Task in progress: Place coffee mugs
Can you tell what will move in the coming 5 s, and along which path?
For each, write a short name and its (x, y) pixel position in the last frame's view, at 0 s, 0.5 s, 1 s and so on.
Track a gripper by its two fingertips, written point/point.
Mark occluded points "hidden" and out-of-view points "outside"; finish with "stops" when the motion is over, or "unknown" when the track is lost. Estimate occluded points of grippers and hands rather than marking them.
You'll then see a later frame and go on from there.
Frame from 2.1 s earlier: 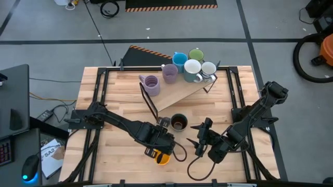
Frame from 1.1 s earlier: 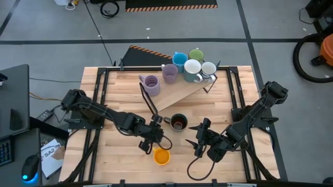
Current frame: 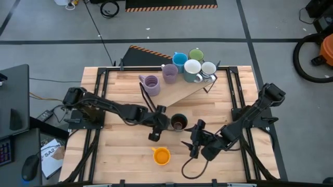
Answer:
dark green mug: (178, 123) hidden hidden hidden hidden (176, 117) stops
robot's left gripper: (168, 122)/(167, 128) (160, 141)/(157, 148) (152, 154)/(149, 161) (149, 159)/(146, 166) stops
robot's right gripper: (182, 141)/(185, 130) (174, 137)/(177, 126) (170, 132)/(171, 120) (168, 128)/(168, 117) (167, 127)/(168, 118) (169, 130)/(168, 121) (175, 136)/(171, 128) (172, 138)/(168, 130) (178, 141)/(175, 132) (184, 141)/(182, 132) (185, 138)/(188, 129)

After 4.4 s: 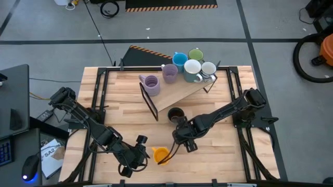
dark green mug: (176, 116) (176, 116) (176, 116) (176, 116) (176, 116) (175, 116) (175, 116) (176, 116) (179, 115) (181, 108) (183, 101)
robot's left gripper: (150, 158)/(147, 165) (149, 158)/(146, 165) (147, 149)/(145, 156) (143, 134)/(142, 141) (143, 129)/(141, 136) (142, 125)/(140, 132) stops
robot's right gripper: (183, 141)/(180, 133) (186, 139)/(187, 130) (185, 136)/(189, 128) (181, 133)/(186, 126) (178, 125)/(184, 120) (181, 124)/(184, 121) (182, 123)/(183, 122) (182, 122)/(183, 121) (186, 123)/(187, 121) (189, 114)/(191, 113) (190, 108)/(192, 106)

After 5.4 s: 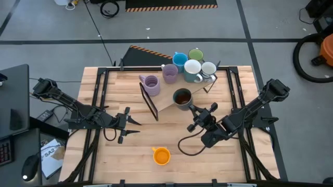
dark green mug: (183, 99) (183, 95) (178, 94) (175, 93) (175, 90) (176, 89) (178, 88) (179, 88) stops
robot's right gripper: (189, 105)/(191, 104) (188, 100)/(190, 98) (182, 96)/(184, 94) (179, 95)/(180, 94) (180, 94)/(182, 92) (182, 94)/(183, 93) (185, 94)/(187, 93) stops

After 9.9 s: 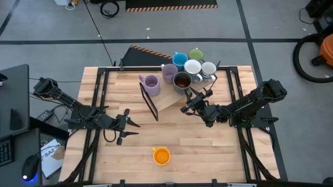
yellow mug: (161, 156) (161, 156) (161, 156) (161, 156) (161, 156) (161, 156) (161, 156) (162, 156) (164, 154) (170, 150) (171, 151)
robot's left gripper: (140, 127)/(139, 134) (140, 127)/(139, 134) (140, 130)/(138, 136) (139, 134)/(137, 140) (139, 147)/(137, 153) (145, 151)/(143, 157) (150, 139)/(151, 145) (152, 141)/(153, 147) (150, 147)/(150, 153) (152, 146)/(152, 152) (156, 138)/(156, 144)
robot's right gripper: (185, 90)/(189, 87) (187, 91)/(191, 88) (188, 95)/(192, 91) (188, 108)/(192, 104) (182, 128)/(183, 123) (174, 147)/(174, 142) (168, 167)/(167, 161) (161, 169)/(161, 163) (165, 162)/(164, 158) (168, 162)/(167, 157) (168, 163)/(168, 158)

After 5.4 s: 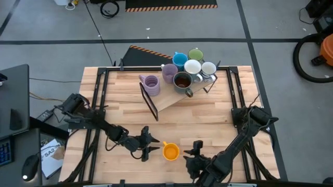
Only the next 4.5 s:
yellow mug: (171, 151) (171, 151) (170, 151) (170, 151) (169, 151) (167, 151) (165, 150) (165, 148) (164, 146) (164, 144)
robot's left gripper: (159, 142)/(159, 148) (160, 147)/(160, 153) (164, 135)/(164, 141) (165, 133)/(165, 139) (162, 142)/(161, 148) (159, 150)/(158, 155) (157, 154)/(155, 160) stops
robot's right gripper: (183, 156)/(184, 151) (180, 156)/(181, 151) (179, 151)/(179, 146) (176, 166)/(175, 161) (173, 167)/(173, 162) (175, 155)/(176, 150) (172, 167)/(172, 162) (170, 156)/(170, 151) (173, 145)/(174, 140) (171, 158)/(172, 154)

